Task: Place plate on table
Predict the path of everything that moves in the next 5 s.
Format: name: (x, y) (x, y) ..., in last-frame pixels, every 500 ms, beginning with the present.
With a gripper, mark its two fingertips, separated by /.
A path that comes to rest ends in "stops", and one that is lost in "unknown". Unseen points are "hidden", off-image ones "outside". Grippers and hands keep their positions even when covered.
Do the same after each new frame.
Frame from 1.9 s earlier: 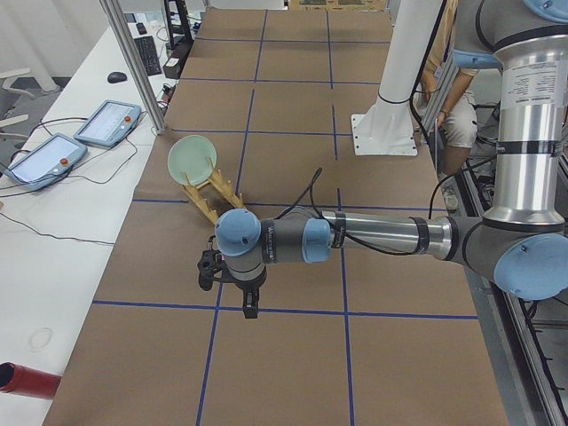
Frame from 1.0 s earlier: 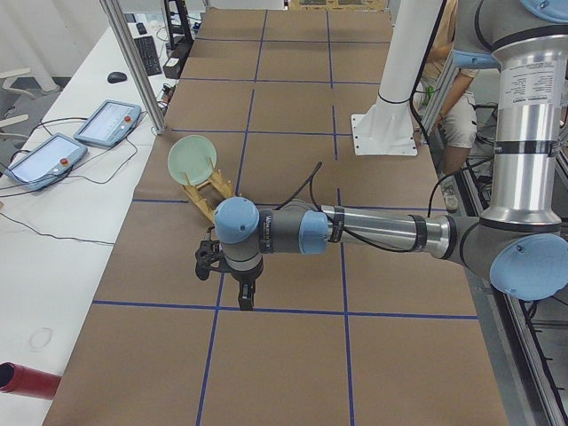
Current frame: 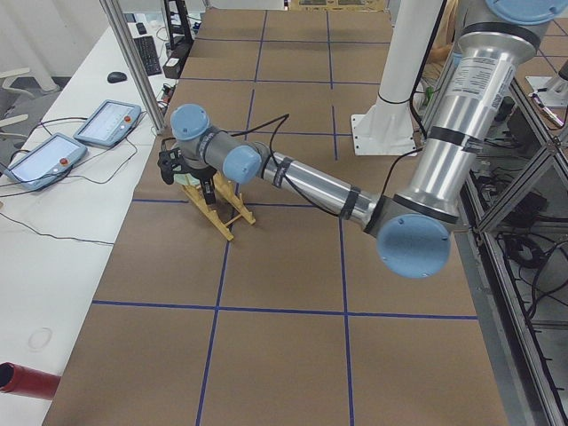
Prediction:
pale green plate: (192, 160) (192, 160) (192, 160) (192, 160) (192, 160) (192, 160) (192, 160) (191, 156) (191, 151) (191, 146) (196, 128)
wooden dish rack: (216, 200) (216, 200) (216, 200) (216, 200) (216, 200) (216, 200) (216, 200) (214, 198) (213, 195) (211, 192) (209, 189)
black robot gripper: (210, 204)/(211, 198) (203, 186)/(205, 181) (196, 169)/(198, 164) (192, 161)/(195, 156) (188, 152)/(191, 147) (189, 151)/(192, 146) (191, 150)/(194, 146) (192, 146)/(195, 143) (193, 141)/(195, 138) (195, 136)/(196, 133) (201, 119)/(203, 116)

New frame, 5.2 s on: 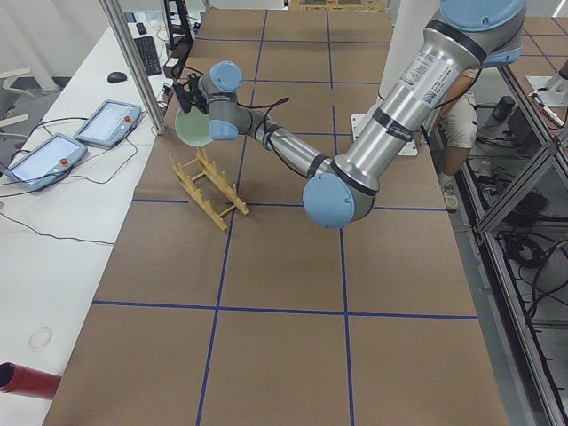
pale green plate: (197, 122) (232, 127) (264, 132) (282, 148) (290, 157) stops
black robot gripper: (203, 113)/(205, 110) (230, 112)/(233, 110) (256, 114)/(259, 111) (270, 134)/(273, 131) (281, 143)/(283, 140) (275, 141)/(277, 138) (266, 139)/(268, 135) (230, 167)/(231, 163) (199, 197)/(200, 192) (213, 237)/(214, 231) (226, 278)/(228, 270)

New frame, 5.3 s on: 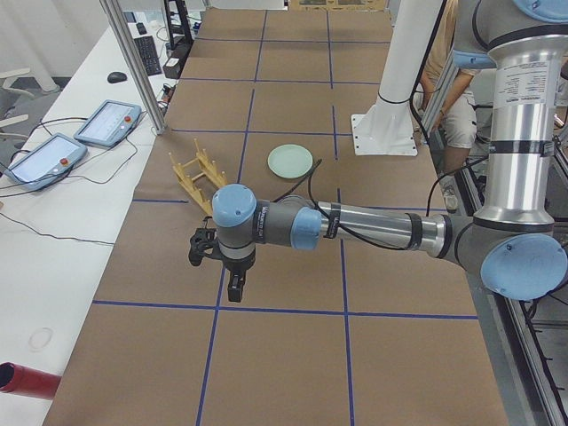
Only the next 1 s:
black robot gripper: (234, 302)/(236, 294) (237, 308)/(239, 300) (239, 315)/(241, 307)

